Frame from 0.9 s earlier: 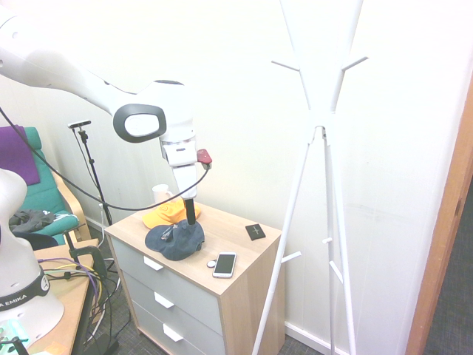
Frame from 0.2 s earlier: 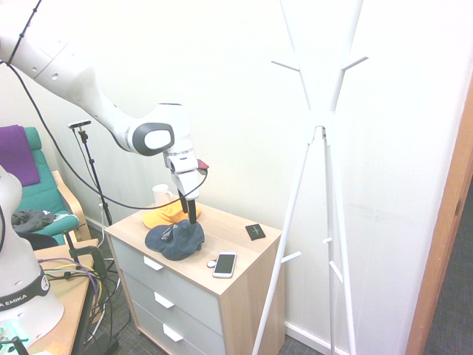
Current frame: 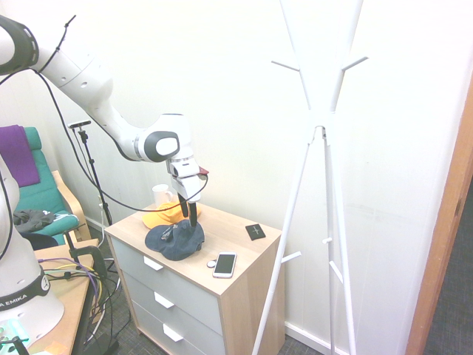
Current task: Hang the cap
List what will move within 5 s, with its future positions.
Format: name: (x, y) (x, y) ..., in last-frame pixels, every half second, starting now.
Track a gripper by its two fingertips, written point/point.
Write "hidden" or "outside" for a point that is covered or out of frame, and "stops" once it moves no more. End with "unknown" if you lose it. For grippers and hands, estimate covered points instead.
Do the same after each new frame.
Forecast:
dark blue baseball cap: (176, 240) (176, 240) (176, 240) (176, 240) (177, 240) (191, 233) (224, 215) (242, 159) (259, 92) (270, 57) (294, 87)
gripper: (194, 222)/(186, 214) (192, 225)/(183, 219) (188, 231)/(177, 226) (191, 232)/(181, 229) (189, 230)/(183, 228) (190, 231)/(189, 230) (216, 198)/(215, 198) (235, 132)/(235, 134) (247, 55)/(246, 58) (254, 13)/(254, 15) (283, 57)/(282, 60)

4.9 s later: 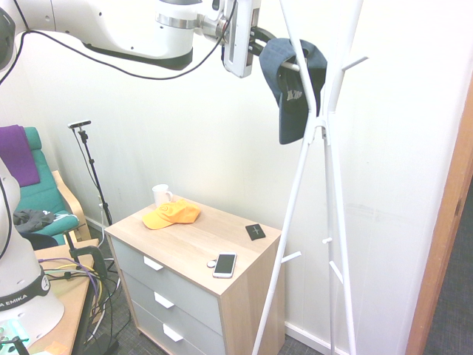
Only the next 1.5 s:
dark blue baseball cap: (294, 86) (292, 91) (289, 95) (285, 103)
gripper: (280, 51)/(280, 53) (282, 63)/(282, 66) (283, 54)/(279, 73) (283, 52)/(275, 80)

